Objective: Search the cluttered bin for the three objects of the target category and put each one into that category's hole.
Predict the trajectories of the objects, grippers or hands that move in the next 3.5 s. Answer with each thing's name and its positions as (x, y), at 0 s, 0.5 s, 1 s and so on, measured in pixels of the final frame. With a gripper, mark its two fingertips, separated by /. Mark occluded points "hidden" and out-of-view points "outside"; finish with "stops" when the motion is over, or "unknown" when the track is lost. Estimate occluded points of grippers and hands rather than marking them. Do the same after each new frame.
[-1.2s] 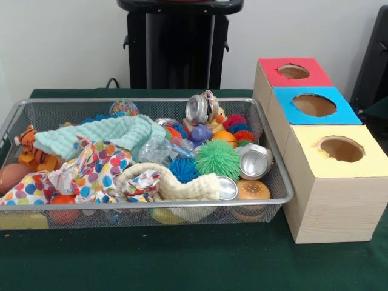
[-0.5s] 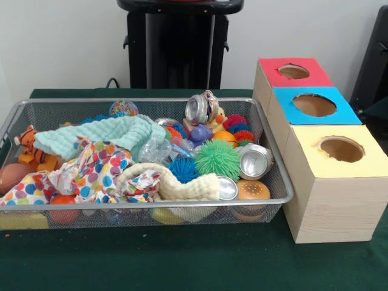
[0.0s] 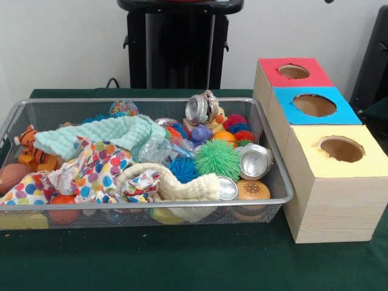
gripper: outside (338, 2)/(325, 6) (335, 7)/(323, 13) (315, 22)/(303, 29) (299, 29)/(288, 37) (298, 29)/(287, 38) (293, 29)/(281, 38) (282, 34)/(270, 44)

